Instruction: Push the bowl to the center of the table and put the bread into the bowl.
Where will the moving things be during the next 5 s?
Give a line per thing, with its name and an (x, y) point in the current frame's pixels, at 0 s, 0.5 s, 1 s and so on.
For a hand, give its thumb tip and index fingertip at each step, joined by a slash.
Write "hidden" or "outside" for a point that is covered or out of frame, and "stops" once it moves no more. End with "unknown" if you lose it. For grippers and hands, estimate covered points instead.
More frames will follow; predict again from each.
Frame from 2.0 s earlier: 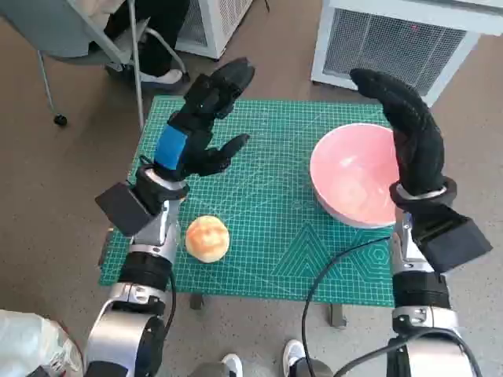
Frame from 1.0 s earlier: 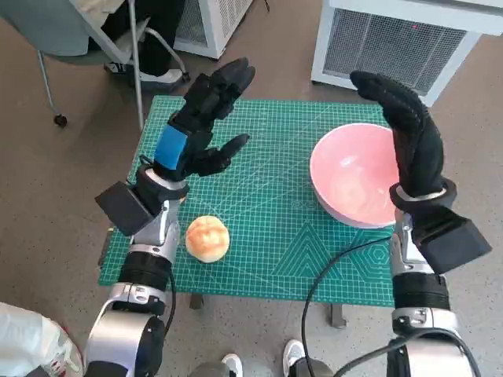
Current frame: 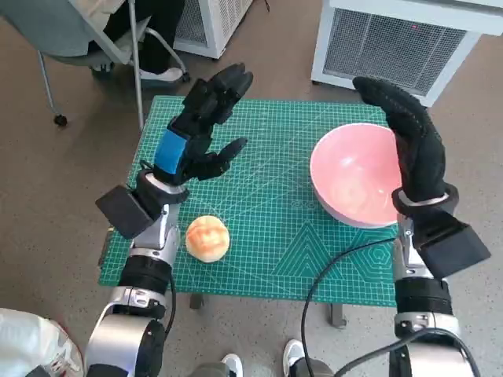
pink bowl: (369, 175) (369, 175) (369, 175) (369, 175) (360, 176) (346, 178) (332, 180) (314, 181) (301, 181) stops
left robot hand: (245, 140)/(251, 75) (244, 140)/(250, 75) (243, 141)/(249, 76) (240, 140)/(246, 76) (233, 141)/(237, 77) (222, 144)/(226, 80) (212, 147)/(214, 83) (201, 148)/(203, 86) (188, 156)/(187, 93) (152, 163)/(138, 104) (145, 173)/(136, 123)
right robot hand: (389, 119)/(354, 82) (438, 126)/(415, 84) (484, 140)/(472, 104) (497, 149)/(476, 129) (477, 145)/(448, 135) (450, 137)/(420, 132) (422, 128)/(392, 128) (398, 118)/(367, 120) (385, 101)/(354, 106) (420, 66)/(380, 59) (373, 101)/(330, 59)

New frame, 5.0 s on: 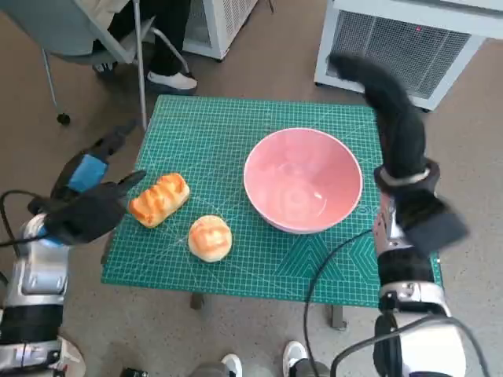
oblong ridged bread: (156, 201) (156, 201) (156, 201) (167, 188) (169, 184) (172, 184) (174, 185) (187, 180) (209, 143) (263, 141) (287, 162)
left robot hand: (145, 173)/(136, 123) (154, 201)/(150, 160) (161, 198)/(156, 154) (172, 189)/(163, 148) (177, 189)/(169, 152) (179, 189)/(174, 156) (179, 189)/(180, 160) (190, 182)/(193, 153) (210, 151)/(213, 112) (261, 154)/(270, 112) (285, 173)/(299, 138)
right robot hand: (373, 101)/(330, 59) (379, 159)/(308, 90) (369, 161)/(303, 93) (369, 161)/(304, 92) (370, 161)/(305, 94) (370, 161)/(306, 95) (370, 161)/(306, 96) (370, 161)/(307, 97) (372, 161)/(308, 97) (378, 163)/(315, 97) (388, 167)/(326, 99)

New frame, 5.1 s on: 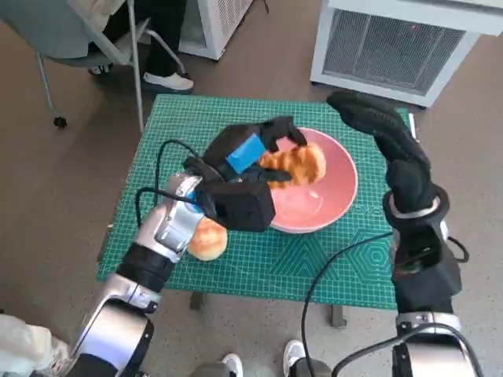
oblong ridged bread: (292, 166) (299, 183) (300, 190) stops
round bread bun: (207, 238) (207, 238) (207, 238) (207, 238) (207, 238) (207, 238) (217, 220) (213, 219) (223, 162) (272, 135) (294, 145)
left robot hand: (290, 177)/(304, 143) (276, 185)/(299, 138) (241, 188)/(264, 130) (204, 204)/(224, 142) (185, 242)/(209, 189) (198, 252)/(222, 206) (215, 238)/(237, 198) (211, 236)/(234, 202) (215, 185)/(239, 141) (265, 161)/(295, 114) (290, 168)/(319, 126)

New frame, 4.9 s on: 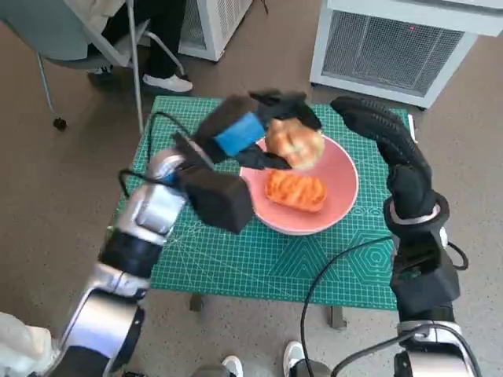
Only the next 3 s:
round bread bun: (295, 142) (290, 164) (284, 160) (294, 161) (299, 162) stops
left robot hand: (291, 167)/(319, 126) (287, 174)/(321, 124) (292, 160)/(319, 99) (261, 112)/(273, 36) (239, 90)/(236, 2) (234, 99)/(236, 2) (233, 106)/(246, 6)
right robot hand: (391, 173)/(332, 104) (399, 173)/(343, 100) (412, 164)/(360, 93) (432, 131)/(395, 65) (449, 93)/(420, 23) (443, 81)/(414, 8) (439, 79)/(408, 9)

